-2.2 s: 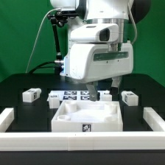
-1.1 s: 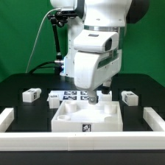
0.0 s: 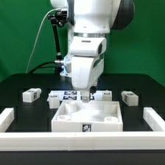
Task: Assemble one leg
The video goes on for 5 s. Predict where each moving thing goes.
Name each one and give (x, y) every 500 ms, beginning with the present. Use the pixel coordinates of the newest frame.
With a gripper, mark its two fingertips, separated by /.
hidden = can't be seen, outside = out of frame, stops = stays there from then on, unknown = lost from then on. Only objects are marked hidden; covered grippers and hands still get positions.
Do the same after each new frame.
white square tabletop: (87, 117) (87, 117) (87, 117) (87, 117) (87, 117) (85, 118) (95, 120) (103, 121) (111, 122) (119, 122) (119, 122)
gripper: (86, 101)/(92, 94) (85, 103)/(90, 95) (90, 107)/(92, 99) (91, 109)/(93, 102) (92, 106)/(92, 105) (92, 106)/(92, 105) (95, 108)/(95, 107) (96, 108)/(96, 107) (108, 110)/(108, 109) (115, 110)/(115, 109) (115, 111)/(114, 108)

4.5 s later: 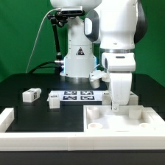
gripper: (115, 110)/(115, 109) (115, 111)/(114, 108) (116, 114)/(112, 106) (119, 99)/(118, 93) (119, 93)/(121, 88) (113, 93)/(128, 89) (119, 92)/(140, 89) (122, 93)/(143, 91) (123, 90)/(143, 89) (121, 91)/(141, 90) (119, 96)/(138, 95)

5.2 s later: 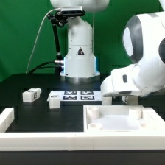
white table leg with tags: (130, 98) (130, 98) (128, 98) (128, 93) (130, 83) (132, 85) (141, 80) (142, 82) (142, 86) (143, 91) (149, 97)
gripper: (118, 97)/(138, 96) (120, 99)/(135, 98) (123, 99)/(132, 98) (124, 90)/(133, 89) (125, 82)/(134, 81) (126, 84)/(136, 83) (134, 79)/(144, 78) (135, 83)/(145, 81) (135, 86)/(145, 85) (138, 84)/(148, 83) (147, 97)/(158, 96)

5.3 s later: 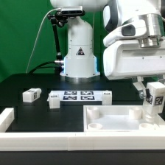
white square tabletop: (119, 122) (119, 122) (118, 122) (115, 122) stops
white table leg with tags: (153, 101) (153, 104) (150, 108) (145, 111) (142, 112) (141, 112) (141, 112) (141, 112) (142, 112) (143, 112) (145, 111)
gripper: (148, 97)/(159, 96) (147, 100)/(158, 99) (144, 104)/(155, 103) (137, 108)/(149, 108) (133, 108)/(151, 107) (129, 108)/(154, 107) (132, 101)/(157, 100) (128, 107)/(153, 104) (132, 108)/(157, 103) (138, 108)/(152, 105) (139, 108)/(151, 106)

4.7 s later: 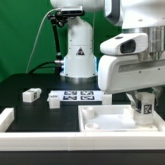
white square tabletop: (114, 122) (114, 122) (118, 121) (119, 121) stops
white table leg with tags: (144, 111) (146, 111) (146, 111) (147, 111) (148, 111) (148, 111) (148, 111) (148, 111) (147, 112) stops
gripper: (139, 108)/(150, 106) (140, 108)/(152, 106) (141, 107)/(153, 108) (143, 107)/(153, 109) (139, 106)/(161, 109) (138, 108)/outside (136, 111)/(164, 107) (142, 111)/(157, 108) (143, 110)/(156, 109) (139, 110)/(152, 110) (140, 109)/(149, 111)

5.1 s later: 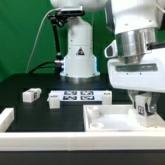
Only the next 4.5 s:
white table leg with tags: (146, 112) (148, 112) (149, 113) (149, 113) (150, 113) (150, 112) (150, 112) (147, 112) (148, 113) (149, 113)
gripper: (141, 109)/(149, 111) (143, 109)/(151, 112) (138, 109)/(161, 112) (136, 111)/outside (138, 110)/outside (145, 110)/(158, 109) (144, 109)/(157, 109) (141, 109)/(154, 110) (145, 109)/(152, 111) (148, 108)/(151, 111)

